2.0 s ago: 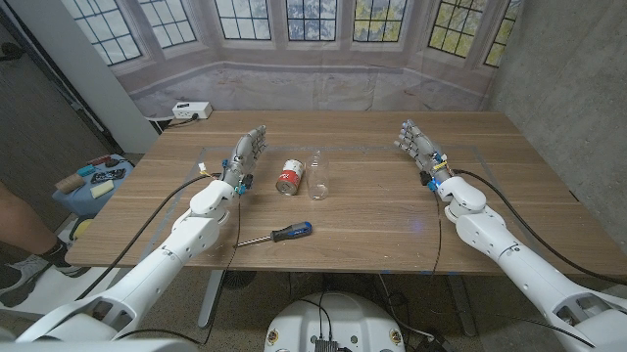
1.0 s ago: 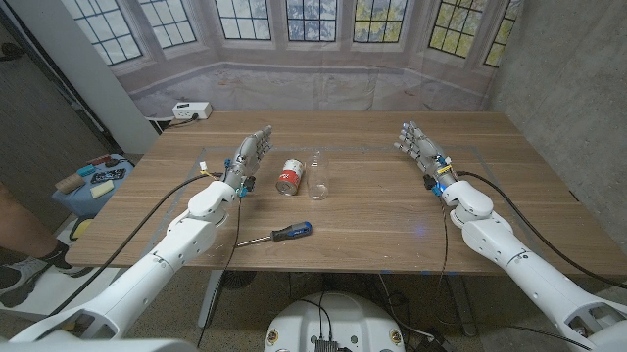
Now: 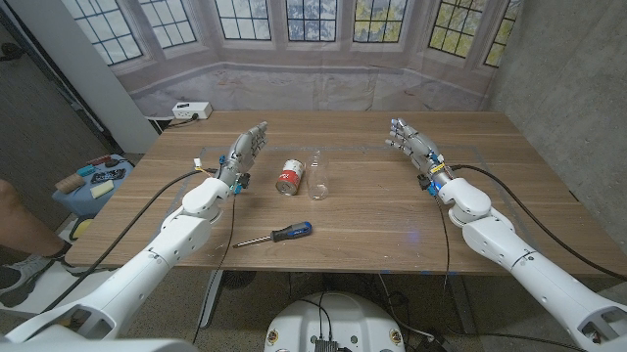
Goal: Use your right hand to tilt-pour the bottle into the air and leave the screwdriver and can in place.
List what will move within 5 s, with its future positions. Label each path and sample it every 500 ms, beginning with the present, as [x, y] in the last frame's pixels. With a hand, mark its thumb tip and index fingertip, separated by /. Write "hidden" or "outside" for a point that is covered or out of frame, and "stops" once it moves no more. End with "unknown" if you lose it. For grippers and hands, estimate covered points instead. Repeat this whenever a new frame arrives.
left robot hand: [251, 134]/[265, 122] [250, 134]/[264, 122] [251, 135]/[265, 123] [251, 136]/[265, 125] [248, 139]/[262, 126] [245, 141]/[260, 128] stops
right robot hand: [387, 141]/[396, 119] [383, 140]/[390, 120] [379, 142]/[384, 122] [374, 146]/[377, 126] [367, 148]/[368, 128] [360, 150]/[359, 131] [347, 152]/[348, 137] [340, 157]/[341, 140] [333, 166]/[335, 142] [327, 169]/[330, 143] [322, 172]/[325, 144]

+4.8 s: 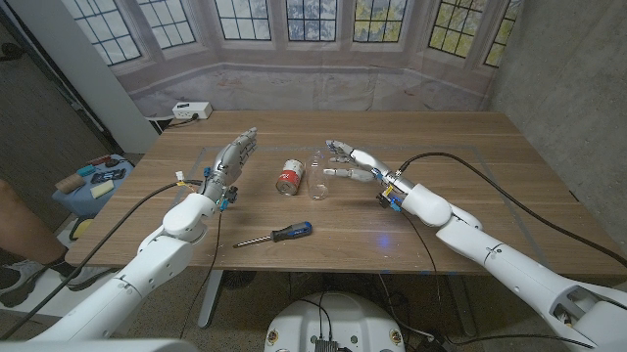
left robot hand: [240, 142]/[255, 128] [241, 143]/[255, 129] [241, 144]/[255, 130] [242, 145]/[256, 132] [242, 147]/[257, 133] [243, 148]/[259, 135] [243, 149]/[261, 135] [244, 150]/[263, 135] [246, 151]/[265, 137] stops
right robot hand: [324, 171]/[327, 143] [319, 174]/[322, 145] [315, 177]/[317, 147] [311, 179]/[313, 148] [309, 181]/[311, 149] [308, 182]/[309, 150] [308, 181]/[309, 151] [308, 180]/[309, 153] [308, 180]/[309, 156] stops

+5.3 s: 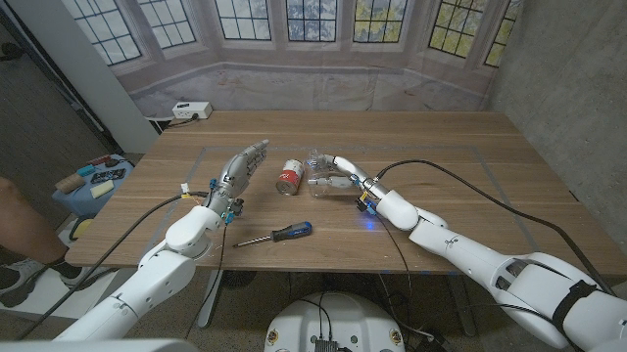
clear plastic bottle: [317, 173] [319, 170] [322, 168] [325, 165] [329, 161] [337, 157] [346, 153] [356, 149] [358, 148] stops
right robot hand: [309, 181]/[310, 160] [311, 176]/[312, 156] [313, 174]/[314, 154] [316, 171]/[317, 151] [320, 167]/[321, 148] [328, 163]/[329, 145] [337, 159]/[338, 141] [346, 154]/[347, 137] [349, 154]/[349, 135] stops

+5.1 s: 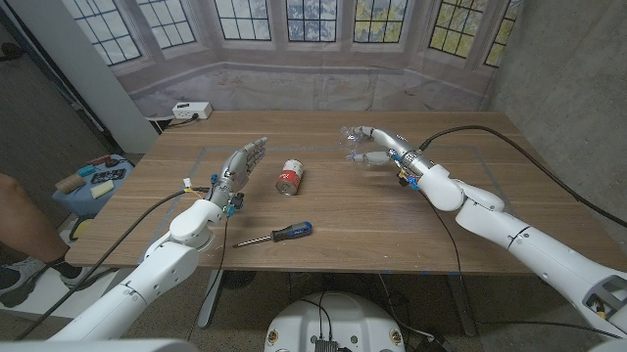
right robot hand: [348, 157]/[348, 131] [347, 157]/[347, 130] [345, 157]/[346, 129] [344, 159]/[344, 131] [347, 162]/[345, 134] [348, 164]/[346, 136] [350, 166]/[346, 138] [351, 167]/[345, 139] [350, 168]/[342, 141] [349, 168]/[339, 143] [348, 168]/[337, 145]

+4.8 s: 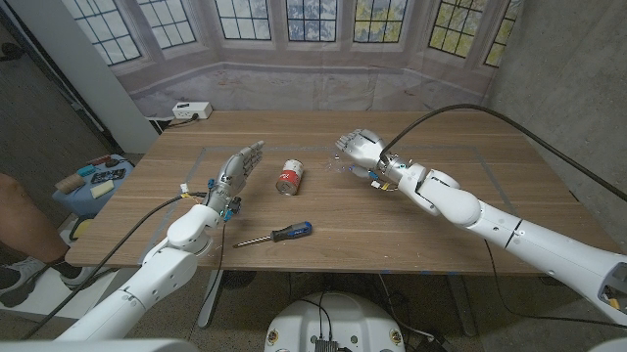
clear plastic bottle: [358, 154] [358, 154] [357, 155] [357, 155] [357, 155] [356, 154] [354, 152] [352, 149] [349, 146] [347, 144] [344, 141]
right robot hand: [349, 167]/[337, 144] [348, 168]/[336, 147] [349, 168]/[336, 148] [349, 168]/[336, 149] [349, 168]/[336, 149] [347, 168]/[335, 147] [346, 167]/[335, 142] [343, 165]/[335, 136] [340, 161]/[334, 133] [337, 157]/[333, 130] [333, 154]/[332, 127]

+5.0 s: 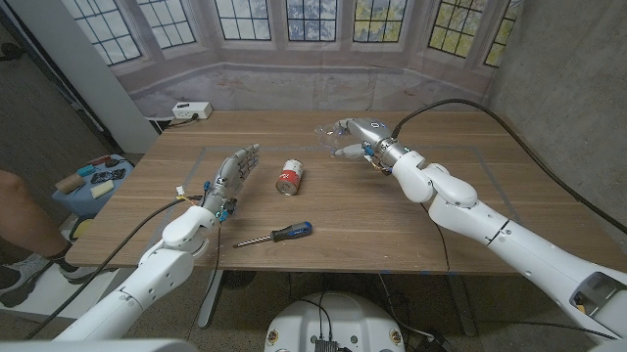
clear plastic bottle: [344, 141] [341, 142] [339, 143] [336, 144] [334, 145] [331, 146] [329, 147] [327, 148] [327, 151] [327, 154] [329, 158]
right robot hand: [333, 154]/[332, 127] [331, 151]/[330, 127] [330, 151]/[329, 129] [327, 152]/[328, 131] [324, 152]/[327, 132] [321, 152]/[326, 134] [319, 152]/[325, 135] [316, 152]/[325, 137] [316, 154]/[326, 140] [316, 157]/[325, 143] [316, 159]/[326, 146]

